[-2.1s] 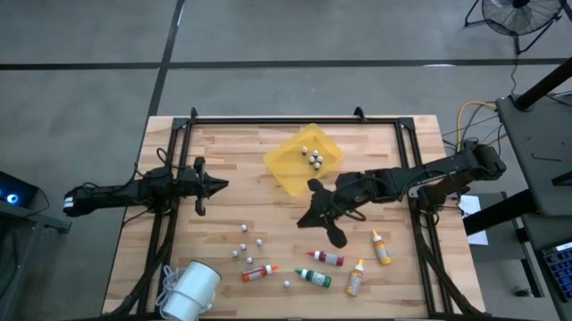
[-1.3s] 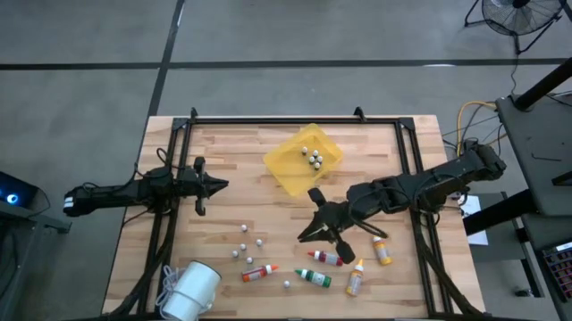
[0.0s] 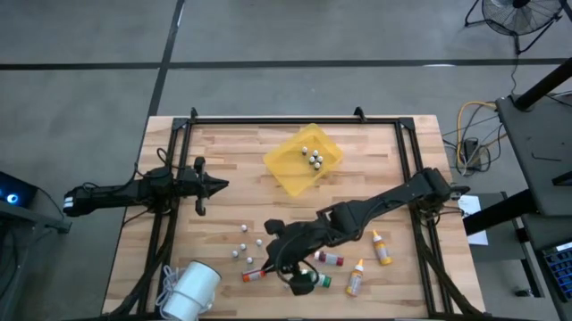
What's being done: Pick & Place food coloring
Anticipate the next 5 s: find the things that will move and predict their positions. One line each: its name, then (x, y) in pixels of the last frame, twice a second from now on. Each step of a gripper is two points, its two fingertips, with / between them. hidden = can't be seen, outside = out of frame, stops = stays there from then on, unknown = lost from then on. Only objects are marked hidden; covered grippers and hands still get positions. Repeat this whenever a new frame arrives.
robot's right gripper: (264, 272)/(263, 271) (273, 283)/(272, 282) (290, 286)/(290, 285) (289, 286)/(289, 285) (290, 287)/(287, 283) (289, 288)/(284, 281) (289, 289)/(283, 280) (288, 289)/(282, 281) (286, 289)/(281, 281) (286, 288)/(283, 282) (284, 284)/(283, 283)

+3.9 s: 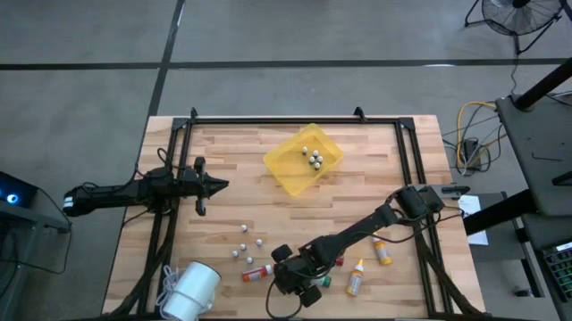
robot's right gripper: (287, 289)/(282, 280) (287, 289)/(283, 282) (284, 285)/(283, 283) (279, 280)/(277, 278) (277, 262)/(276, 260) (275, 236)/(274, 233) (274, 207)/(274, 204) (285, 173)/(285, 170) (287, 160)/(287, 157) (293, 153)/(294, 151) (295, 156)/(296, 154)

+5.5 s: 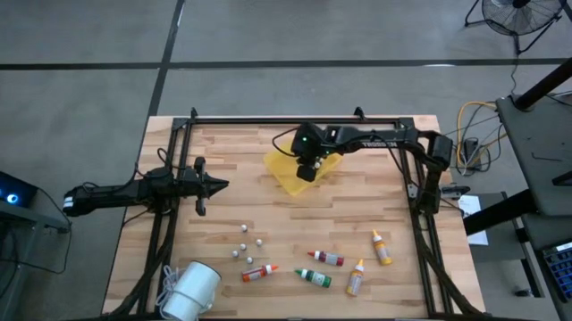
robot's right gripper: (297, 160)/(297, 158) (297, 162)/(297, 160) (297, 163)/(297, 161) (296, 163)/(297, 161) (296, 163)/(297, 160) (296, 164)/(297, 160) (296, 164)/(297, 159) (297, 159)/(299, 153) (301, 153)/(303, 146) (311, 169)/(314, 162) (327, 191)/(331, 182)

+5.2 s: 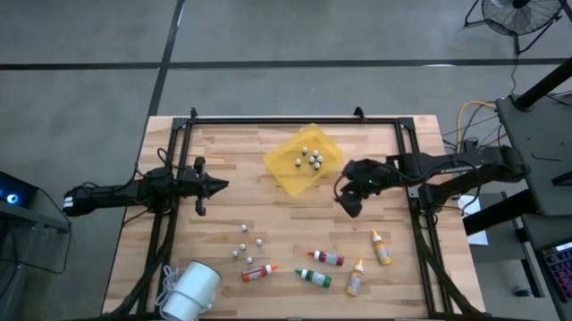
robot's right gripper: (335, 200)/(340, 192) (354, 217)/(360, 209) (364, 227)/(372, 221) (372, 237)/(382, 232) (373, 242)/(384, 236) (371, 241)/(381, 235) (368, 244)/(378, 239) (370, 243)/(378, 240) (370, 243)/(375, 241) (352, 217)/(356, 215) (342, 188)/(347, 185)

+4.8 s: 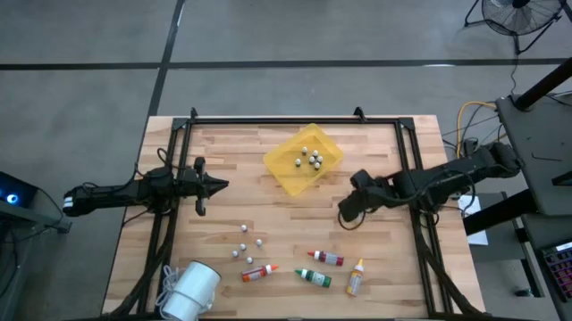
yellow food coloring bottle: hidden hidden hidden (330, 135) (316, 128) (311, 124) (315, 124) (318, 125) (316, 127) (314, 129) (311, 131)
robot's right gripper: (345, 201)/(349, 198) (334, 173)/(338, 169) (333, 149)/(338, 146) (323, 130)/(327, 126) (308, 122)/(312, 119) (305, 116)/(309, 113) (311, 117)/(316, 115) (313, 118)/(318, 116) (310, 121)/(315, 119) stops

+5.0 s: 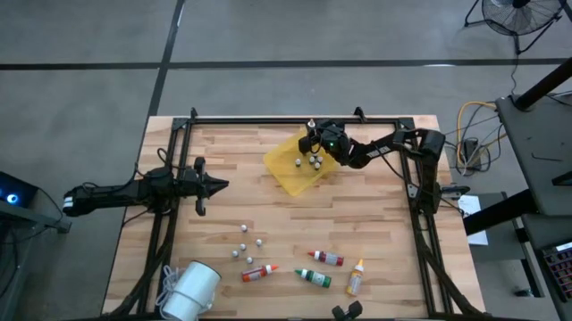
robot's right gripper: (307, 124)/(311, 122) (308, 124)/(312, 122) (307, 124)/(313, 121) (306, 123)/(312, 119) (308, 125)/(315, 121) (319, 146)/(324, 139) (323, 158)/(328, 151) (319, 200)/(319, 191) (328, 235)/(326, 225) (338, 256)/(334, 246) (350, 274)/(344, 264)

